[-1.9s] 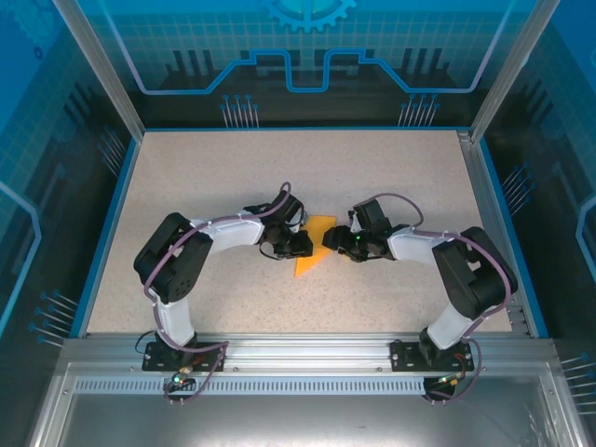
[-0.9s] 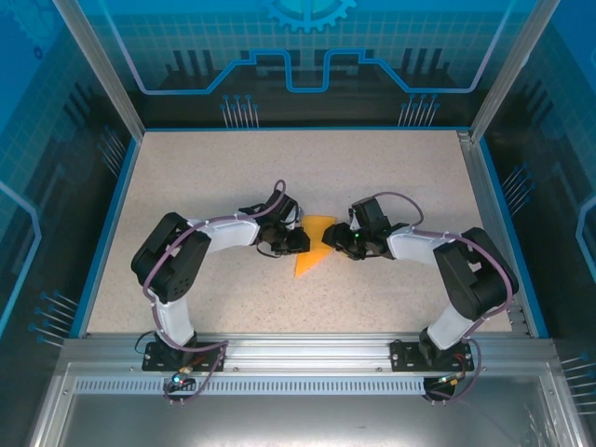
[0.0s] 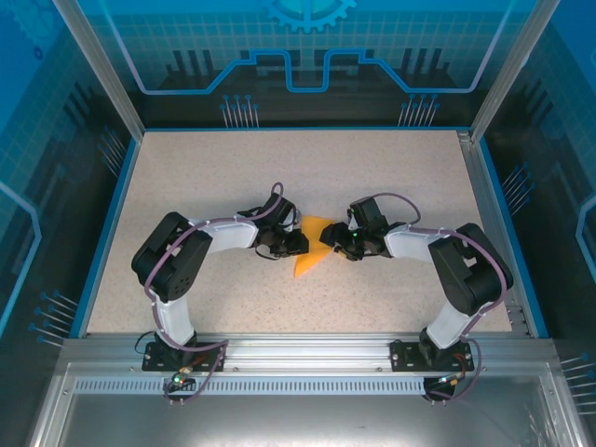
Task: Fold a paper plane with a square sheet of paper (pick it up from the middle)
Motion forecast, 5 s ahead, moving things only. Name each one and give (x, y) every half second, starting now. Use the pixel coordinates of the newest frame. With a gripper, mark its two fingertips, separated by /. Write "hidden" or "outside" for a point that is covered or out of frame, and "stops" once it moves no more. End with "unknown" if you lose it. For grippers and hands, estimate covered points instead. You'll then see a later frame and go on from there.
robot's left gripper: (301, 252)/(306, 251) (301, 252)/(305, 251) (300, 244)/(308, 242) (300, 247)/(306, 245) (302, 256)/(307, 255) (300, 253)/(309, 251) (303, 258)/(318, 259) (296, 266)/(312, 269) (297, 264)/(309, 267) (299, 263)/(307, 265) (302, 262)/(306, 264)
robot's right gripper: (322, 241)/(335, 249) (319, 237)/(331, 246) (317, 234)/(328, 243) (318, 237)/(330, 247) (319, 238)/(330, 248) (318, 232)/(327, 239) (317, 229)/(322, 233) (316, 228)/(321, 232) (316, 228)/(321, 232) stops

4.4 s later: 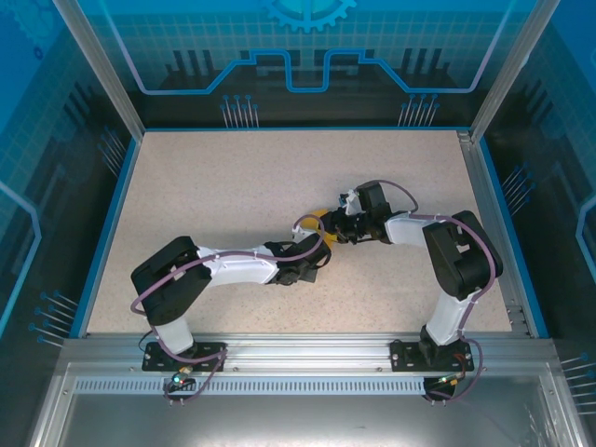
robot's right gripper: (316, 228)/(321, 233) (317, 230)/(323, 235) (332, 226)/(340, 232) (332, 237)/(338, 241) (317, 243)/(319, 245) (309, 237)/(311, 238) (309, 239)/(311, 241) (309, 239)/(312, 241) (313, 233)/(316, 235) (309, 239)/(312, 242) (309, 239)/(312, 242)

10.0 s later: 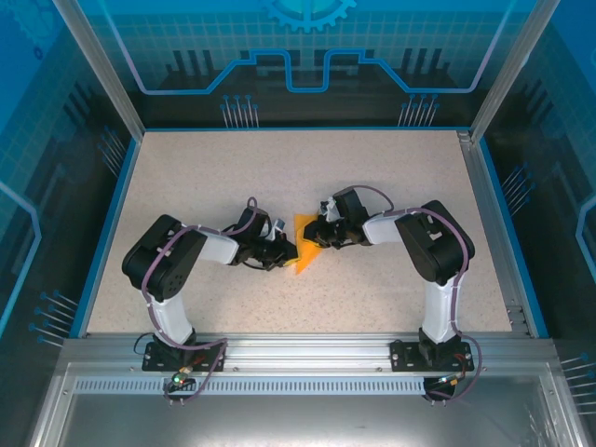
robot's left gripper: (299, 258)/(299, 258) (299, 258)/(299, 258) (299, 258)/(299, 258) (296, 260)/(299, 258) (298, 263)/(298, 263) (295, 267)/(300, 265) (295, 268)/(298, 268) (296, 269)/(299, 268) (297, 272)/(299, 272) (292, 262)/(295, 260) (304, 254)/(307, 252)

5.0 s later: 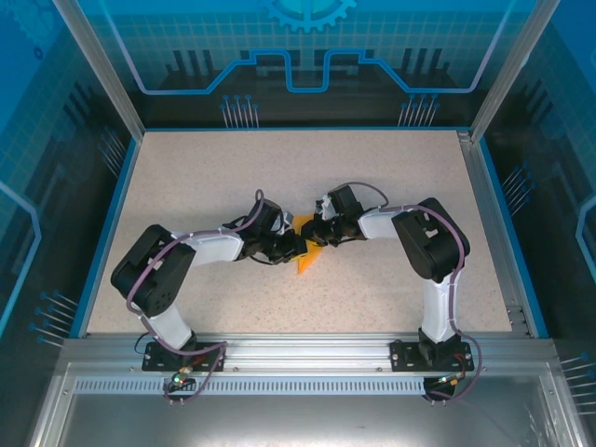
robot's left gripper: (304, 254)/(307, 252) (302, 263)/(306, 261) (301, 268)/(304, 266) (300, 273)/(303, 272) (292, 284)/(295, 283) (302, 255)/(305, 253) (302, 257)/(305, 255) (301, 258)/(302, 258) stops
robot's right gripper: (301, 238)/(303, 240) (301, 238)/(303, 240) (301, 239)/(303, 240) (301, 239)/(303, 240) (300, 239)/(303, 240) (300, 239)/(303, 240) (300, 239)/(303, 240) (304, 234)/(306, 235) (303, 235)/(303, 235) (310, 228)/(310, 228) (323, 211)/(323, 211)

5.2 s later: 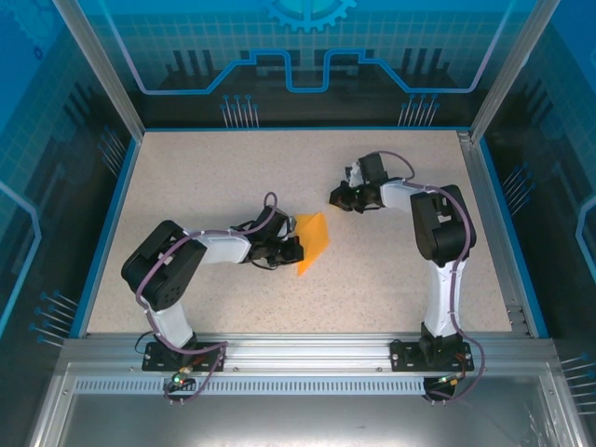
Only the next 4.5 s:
robot's left gripper: (300, 260)/(300, 260) (300, 259)/(300, 259) (298, 261)/(299, 261) (297, 262)/(298, 262) (296, 262)/(298, 262) (288, 260)/(290, 260) (306, 255)/(308, 254) (305, 261)/(306, 261) (300, 266)/(301, 265) (294, 274)/(295, 274)
robot's right gripper: (329, 203)/(329, 203) (310, 222)/(310, 222) (328, 210)/(329, 210) (309, 226)/(309, 227) (307, 247)/(307, 247) stops

